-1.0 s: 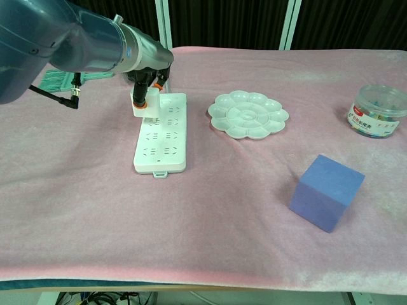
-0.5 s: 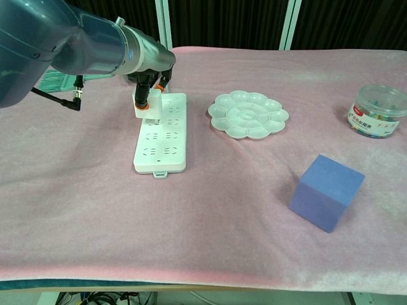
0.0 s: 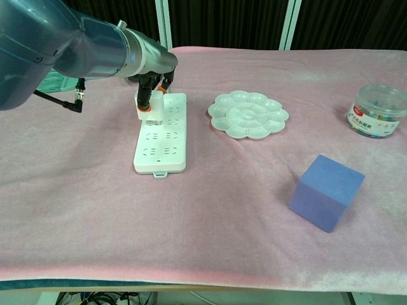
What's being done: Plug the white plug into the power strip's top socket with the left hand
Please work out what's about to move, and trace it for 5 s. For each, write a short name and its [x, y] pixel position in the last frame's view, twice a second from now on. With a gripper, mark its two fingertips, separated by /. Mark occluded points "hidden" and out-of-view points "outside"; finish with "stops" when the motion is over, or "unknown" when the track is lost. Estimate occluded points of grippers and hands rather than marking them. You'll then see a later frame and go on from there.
black gripper with orange tips: [145, 111]/[161, 93] [144, 110]/[161, 92] [143, 111]/[159, 93] [143, 112]/[159, 95] [147, 116]/[162, 98] [147, 118]/[164, 102] [151, 120]/[168, 107] [152, 123]/[169, 111] [154, 126]/[169, 114] [156, 127]/[172, 110] [144, 110]/[173, 77]

